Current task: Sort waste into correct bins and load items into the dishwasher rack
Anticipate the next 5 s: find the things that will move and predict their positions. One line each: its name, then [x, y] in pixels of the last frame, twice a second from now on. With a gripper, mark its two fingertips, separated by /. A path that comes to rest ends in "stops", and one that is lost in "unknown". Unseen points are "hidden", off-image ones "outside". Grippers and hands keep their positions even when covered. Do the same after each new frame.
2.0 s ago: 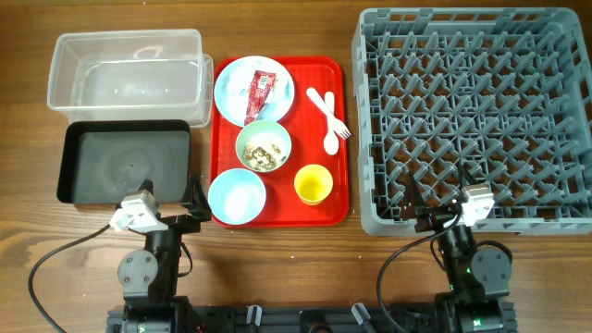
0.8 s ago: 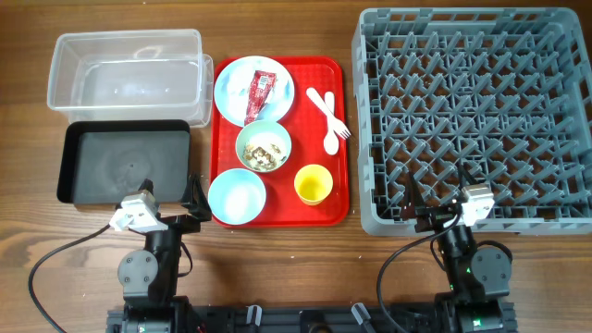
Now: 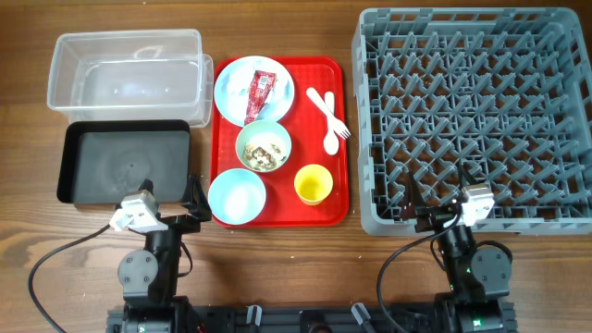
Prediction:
red wrapper: [260, 95] [260, 95] [260, 95] [260, 95] [260, 95] [260, 95] [260, 95] [260, 95] [260, 95] [255, 97] [200, 81]
crumpled white napkin: [252, 86] [252, 86] [252, 86] [252, 86] [252, 86] [252, 86] [252, 86] [252, 86] [252, 86] hidden [181, 70]
robot's left gripper: [151, 180]/[194, 173] [151, 180]/[194, 173] [151, 180]/[194, 173] [151, 180]/[195, 173] [151, 179]/[195, 173] [140, 155]/[187, 147] [153, 68]/[206, 63] [228, 63]/[272, 63] [239, 72]/[278, 72] [266, 90]/[267, 90] [234, 56]/[235, 56]
robot's right gripper: [409, 173]/[457, 166] [409, 173]/[457, 166] [409, 173]/[457, 166] [410, 172]/[458, 165] [409, 171]/[458, 162] [418, 147]/[472, 136] [413, 96]/[467, 90] [400, 91]/[449, 89] [397, 103]/[446, 101] stops

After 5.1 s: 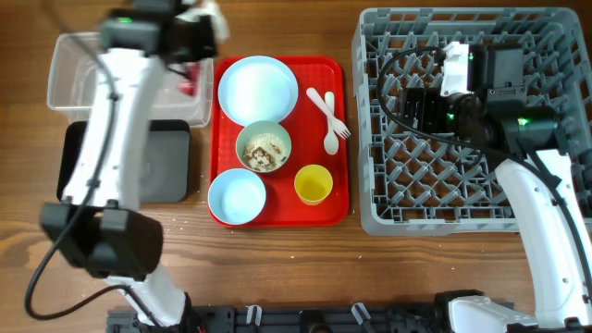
red wrapper: [189, 78] [123, 94] [115, 94] [108, 94] stops
crumpled white napkin: [181, 70] [105, 89] hidden hidden hidden [138, 91] stops
green bowl: [264, 146] [264, 146] [264, 146] [264, 146] [264, 146] [264, 146] [265, 148] [214, 144] [178, 143] [142, 142] [133, 137]
rice and food scraps: [264, 153] [264, 153] [264, 153] [264, 153] [264, 153] [264, 153] [265, 155] [215, 149] [178, 164] [141, 179] [144, 177]
robot's left gripper: [200, 43]/[200, 43] [103, 90]/[132, 66] [109, 64]/[151, 35] [210, 102]/[253, 91] [267, 128]/[300, 122] [289, 144]/[308, 141] [294, 147]/[294, 147] [244, 131]/[244, 131] [157, 132]/[157, 132] [136, 138]/[136, 138] [121, 123]/[121, 123]

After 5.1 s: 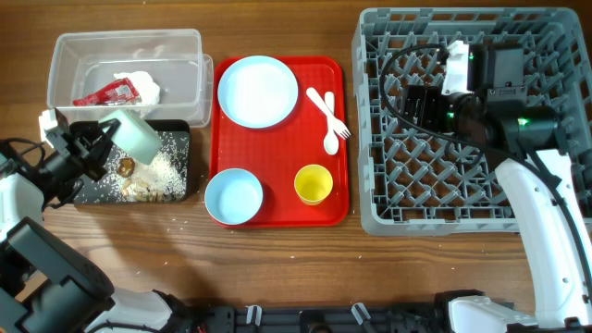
green bowl: [132, 136] [183, 126] [253, 111] hidden hidden hidden [273, 150] stops
yellow cup: [314, 184] [314, 184] [314, 184] [314, 184] [314, 184] [318, 181] [318, 150] [315, 119] [314, 108] [314, 107] [368, 140]
robot's left gripper: [119, 123]/[119, 123] [122, 119]/[122, 119] [271, 96]/[271, 96] [289, 147]/[301, 146] [285, 156]/[312, 156] [302, 176]/[307, 177] [301, 169]/[301, 169] [295, 115]/[295, 115] [296, 114]/[296, 114] [296, 115]/[296, 112] [274, 112]/[281, 107]
robot's right gripper: [397, 102]/[445, 103] [397, 101]/[445, 103] [395, 102]/[443, 105] [395, 103]/[442, 105] [393, 100]/[439, 102] [393, 100]/[439, 102] [384, 102]/[428, 104] [346, 104]/[369, 92] [329, 117]/[336, 98] [310, 122]/[314, 106] [370, 138]/[395, 141]

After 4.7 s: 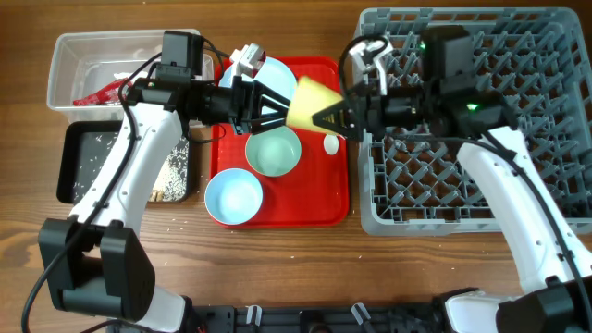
green bowl: [273, 150] [273, 150] [273, 150] [273, 150] [273, 150] [273, 149] [272, 147] [278, 144] [321, 85] [392, 19] [415, 20]
yellow cup: [315, 105] [403, 163] [405, 187] [399, 199] [397, 202] stops
robot's left gripper: [296, 115]/[296, 109] [252, 121]/[263, 117] [220, 126]/[235, 122] [214, 127]/[233, 122] [203, 115]/[232, 107] [174, 111]/[221, 97] [164, 111]/[211, 95] stops
robot's right gripper: [318, 118]/[326, 108] [393, 166]/[423, 175] [391, 185]/[425, 193] [383, 183]/[425, 192] [367, 101]/[408, 108] [294, 125]/[323, 126] [298, 148]/[300, 148] [301, 149]/[301, 149] [347, 79]/[348, 79] [424, 18]/[424, 18] [430, 16]/[430, 16]

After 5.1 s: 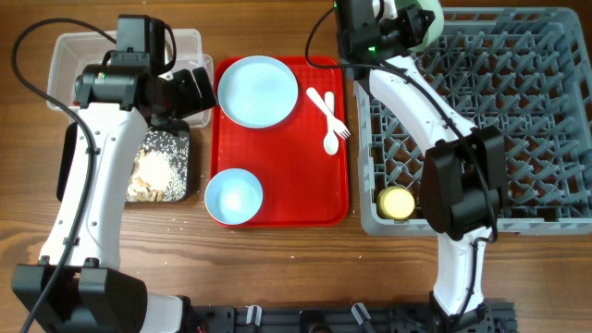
green bowl: [417, 22] [417, 35] [405, 42] [394, 49] [390, 56] [386, 63] [383, 68] stops
light blue bowl: [233, 196] [233, 196] [233, 196] [233, 196] [233, 196] [233, 196] [233, 196] [273, 170] [371, 103] [450, 75] [428, 86]
robot's right gripper: [432, 14]/[432, 14] [429, 28]/[429, 28] [417, 31]/[418, 30] [371, 43]/[389, 29] [341, 54]/[371, 39] [275, 121]/[302, 117] [254, 178]/[276, 177] [265, 193]/[265, 193] [351, 116]/[351, 116] [489, 87]/[489, 88] [435, 89]/[436, 89]

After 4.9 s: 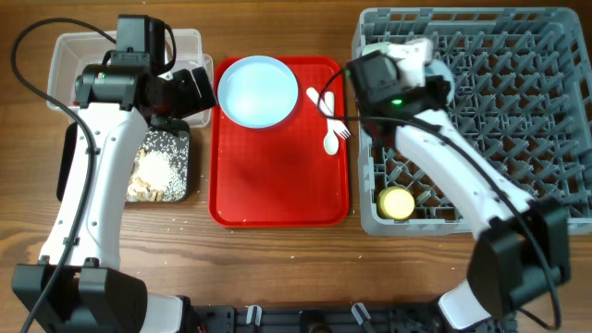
light blue bowl: [429, 83] [421, 95] [420, 95] [415, 100] [397, 121] [395, 132] [392, 141] stops
light blue plate: [258, 92] [258, 92] [258, 92] [258, 92] [258, 92] [258, 92] [258, 92] [258, 92] [256, 116] [327, 67] [416, 36]
robot's right gripper: [445, 86]/[445, 86] [437, 93]/[437, 93] [438, 92]/[439, 92] [425, 97]/[430, 94] [365, 121]/[384, 105] [300, 91]/[340, 72] [270, 103]/[301, 107] [276, 112]/[296, 120] [296, 128]/[296, 129] [319, 105]/[319, 105] [487, 41]/[487, 41]

